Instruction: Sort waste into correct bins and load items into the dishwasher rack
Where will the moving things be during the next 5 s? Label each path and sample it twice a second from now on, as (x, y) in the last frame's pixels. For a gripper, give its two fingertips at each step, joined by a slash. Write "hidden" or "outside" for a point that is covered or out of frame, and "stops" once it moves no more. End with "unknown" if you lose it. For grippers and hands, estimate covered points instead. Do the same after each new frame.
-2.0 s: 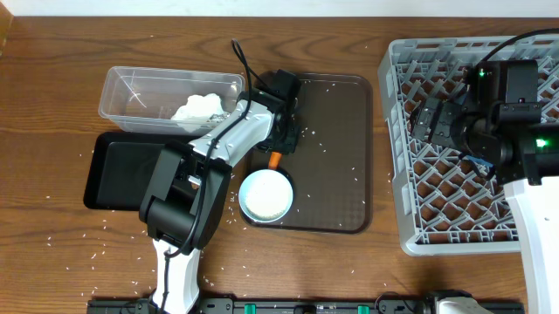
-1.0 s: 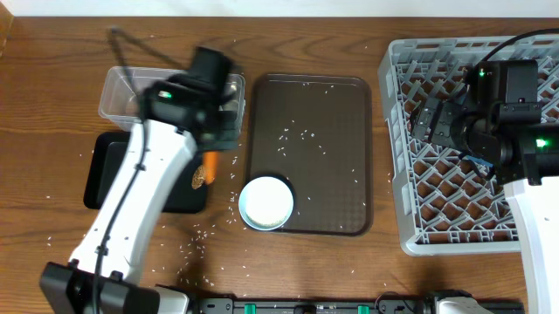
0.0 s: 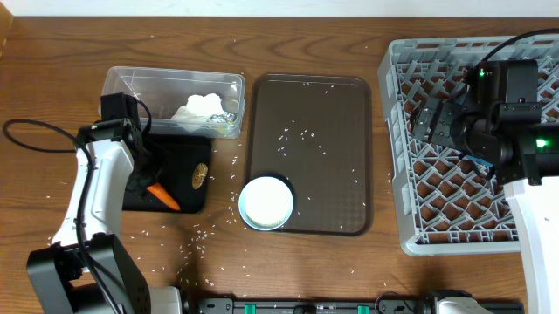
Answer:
small light blue bowl: (266, 203) (266, 203) (266, 203) (268, 202) (269, 194) (266, 195) (266, 195) (266, 194) (264, 188) (248, 175) (178, 167)
white rice: (266, 205) (266, 205) (266, 205) (268, 204) (269, 195) (267, 197) (267, 197) (267, 196) (266, 192) hidden (159, 168)
left gripper: (143, 187)/(156, 176) (192, 181)/(212, 174) (280, 212)/(296, 196) (287, 206)/(303, 208) (287, 201)/(300, 207) (282, 202)/(296, 205) (284, 203)/(298, 206) (287, 205)/(301, 209) (286, 203)/(299, 208) (270, 190)/(281, 193) (191, 160)/(198, 153)
right gripper: (411, 129)/(415, 112) (413, 127)/(420, 102) (446, 115)/(461, 86) (444, 113)/(458, 86) (443, 114)/(456, 89) stops

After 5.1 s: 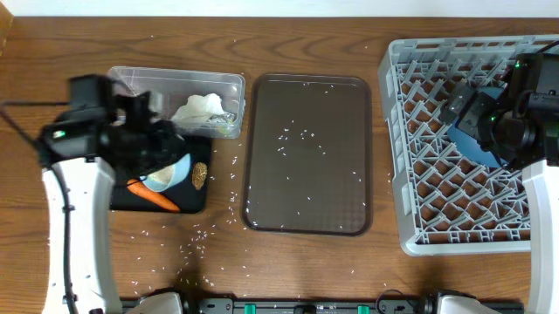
small light blue bowl: (164, 165) (163, 166) (160, 164) (157, 163) (162, 165) (167, 167) (210, 157) (272, 134) (316, 98) (371, 82) (410, 111)
white rice: (159, 168) (163, 181) (169, 185) (173, 187) (169, 185) (164, 182) stops
left gripper: (175, 154)/(182, 145) (170, 162)/(176, 155) (166, 162)/(171, 156) (162, 161)/(168, 155) (166, 162)/(171, 157) (171, 163)/(176, 158) (215, 159)/(221, 159) (279, 146)/(287, 151) (326, 107)/(333, 110) (381, 82)/(385, 76) (422, 108)/(425, 103)
right gripper: (441, 118)/(454, 92) (441, 118)/(454, 92) (441, 118)/(454, 92) (441, 118)/(454, 92) (441, 118)/(454, 92) (440, 119)/(453, 93) (436, 122)/(448, 96) (434, 123)/(445, 96) (452, 119)/(463, 93) (475, 131)/(484, 116) (472, 131)/(481, 122)

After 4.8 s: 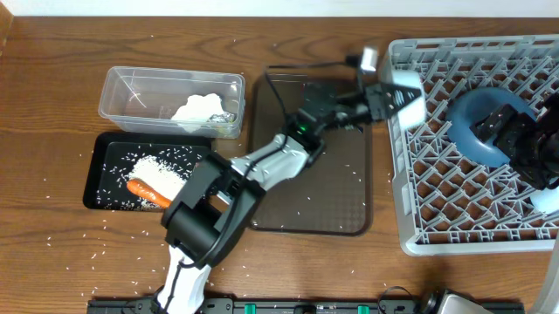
small light blue bowl: (408, 99) (413, 128) stops
left gripper: (418, 97)/(422, 92) (427, 124)/(431, 120) (393, 107)/(399, 100) (359, 90)/(367, 80) (291, 86)/(303, 76) (171, 101)/(190, 96) (157, 132)/(175, 122) (148, 150)/(166, 137) stops
right gripper: (472, 130)/(480, 121) (473, 132)/(481, 123) (469, 130)/(475, 120) (465, 128)/(469, 118) (450, 131)/(471, 115) (418, 141)/(486, 113) (413, 166)/(474, 145) (406, 184)/(462, 165) (395, 190)/(449, 169) (384, 195)/(436, 172) (377, 199)/(428, 174)

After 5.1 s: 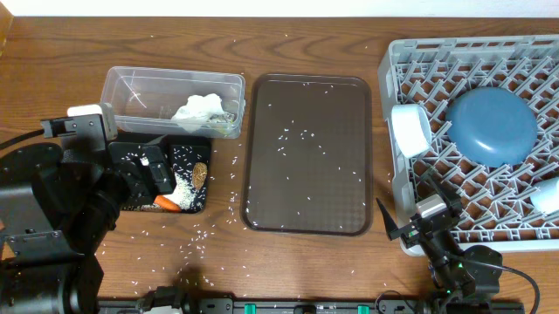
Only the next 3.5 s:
left gripper: (148, 150)/(166, 137) (148, 150)/(166, 137) (94, 166)/(150, 161) (117, 167)/(178, 165) (145, 170)/(199, 171) (156, 173)/(206, 175) stops

